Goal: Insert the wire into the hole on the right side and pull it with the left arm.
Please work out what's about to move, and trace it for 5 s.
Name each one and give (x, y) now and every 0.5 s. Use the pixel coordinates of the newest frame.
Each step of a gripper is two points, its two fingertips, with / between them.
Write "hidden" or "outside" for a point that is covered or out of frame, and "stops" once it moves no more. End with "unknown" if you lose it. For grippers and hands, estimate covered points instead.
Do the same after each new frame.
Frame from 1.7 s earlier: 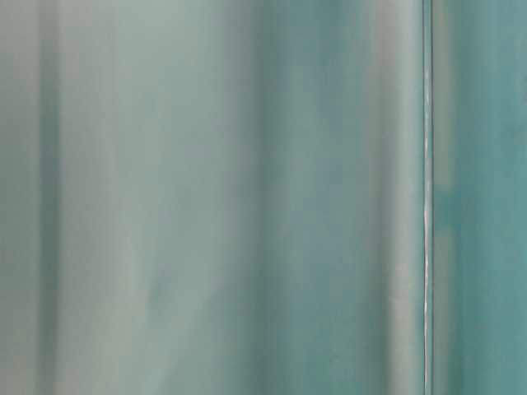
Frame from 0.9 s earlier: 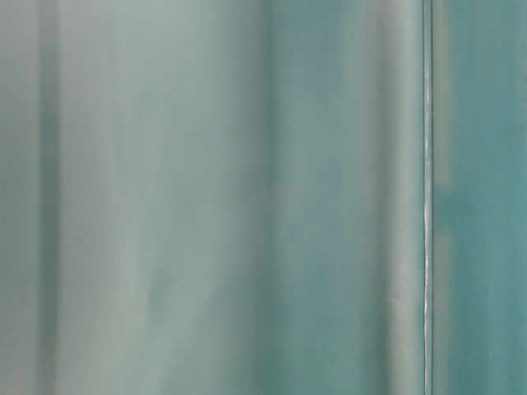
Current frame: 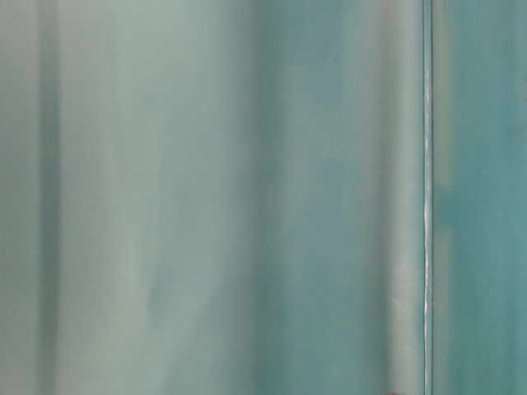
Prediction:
thin white wire: hidden hidden hidden hidden hidden hidden hidden hidden hidden (522, 119) (466, 97)
left gripper: outside outside (457, 374)/(486, 393) (456, 373)/(486, 393) (456, 373)/(486, 393) (456, 373)/(486, 393) (456, 373)/(486, 393) (456, 373)/(486, 393) (453, 369)/(484, 392) (448, 363)/(480, 389) (439, 356)/(474, 382)
right gripper: outside outside (492, 35)/(525, 5) outside outside outside outside outside outside (515, 100)/(525, 91) (458, 100)/(469, 89)

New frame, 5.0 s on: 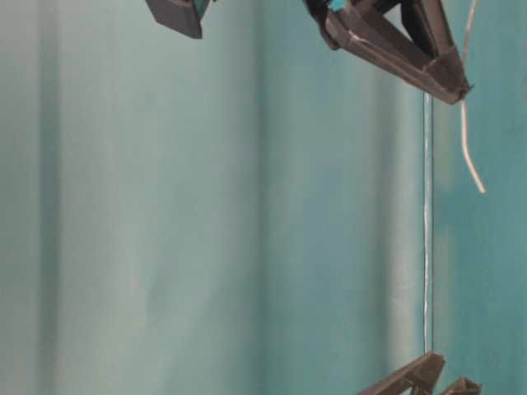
thin white wire: (465, 97) (476, 90) (486, 83) (497, 76) hidden hidden hidden hidden hidden hidden hidden
left gripper: (439, 355)/(473, 382) (459, 351)/(484, 370) (479, 347)/(494, 359) (499, 343)/(505, 347) outside outside outside outside outside outside outside
right gripper: (457, 100)/(468, 89) (469, 76)/(480, 65) (480, 53)/(493, 42) (492, 30)/(505, 19) outside outside outside outside outside outside outside

